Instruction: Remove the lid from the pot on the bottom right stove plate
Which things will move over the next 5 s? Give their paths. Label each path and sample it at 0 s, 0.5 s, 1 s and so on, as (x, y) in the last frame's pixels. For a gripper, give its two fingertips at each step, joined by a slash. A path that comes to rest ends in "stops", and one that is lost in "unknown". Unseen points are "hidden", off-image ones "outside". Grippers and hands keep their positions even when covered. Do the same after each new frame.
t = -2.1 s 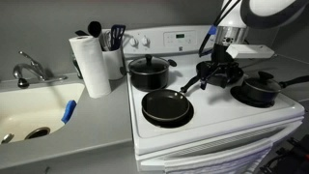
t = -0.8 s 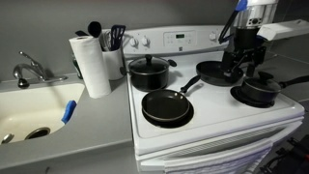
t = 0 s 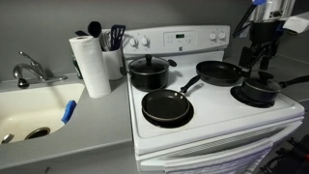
black robot gripper: (246, 75)/(264, 69) (266, 74)/(278, 67) (267, 73)/(278, 65) (267, 71)/(277, 62) (266, 71)/(277, 62) (265, 73)/(277, 64) (265, 73)/(277, 64) (265, 71)/(277, 63) (265, 68)/(277, 62) (265, 65)/(278, 61) (264, 65)/(275, 64)

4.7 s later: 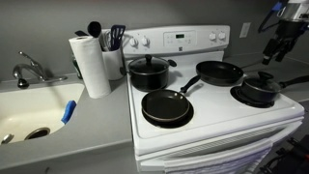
small glass lid with black knob: (263, 83) (263, 83) (263, 83) (263, 83) (262, 83) (262, 83) (262, 82) (262, 82) (261, 80) (260, 77) (254, 75)
black robot gripper: (265, 64)/(278, 61) (263, 66)/(273, 65) (262, 76)/(269, 73) (262, 80)/(267, 77) (262, 80)/(267, 77) (262, 79)/(266, 76) (262, 79)/(265, 76) (262, 78)/(265, 76) (260, 76)/(263, 73) (258, 73)/(262, 70) (252, 71)/(256, 69)

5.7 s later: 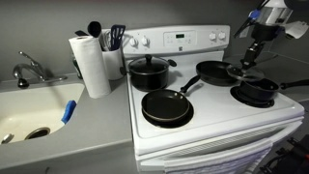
small glass lid with black knob: (245, 72) (230, 80) (215, 88) (219, 100) (222, 105) (219, 103) (215, 101) (216, 102) (221, 106) (224, 107) (227, 106)
black robot gripper: (244, 68)/(248, 66) (228, 76)/(233, 74) (212, 84)/(218, 82) (215, 95)/(221, 93) (218, 101)/(224, 99) (216, 99)/(223, 98) (212, 96)/(219, 95) (214, 98)/(221, 96) (218, 102)/(226, 101) (216, 104)/(231, 102) (215, 105)/(238, 102)

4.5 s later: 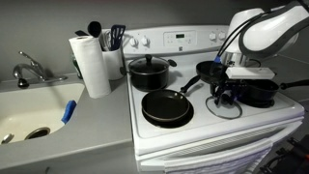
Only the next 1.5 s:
black robot gripper: (216, 104)/(231, 102) (215, 105)/(238, 102) (217, 92)/(239, 90) (217, 76)/(241, 75)

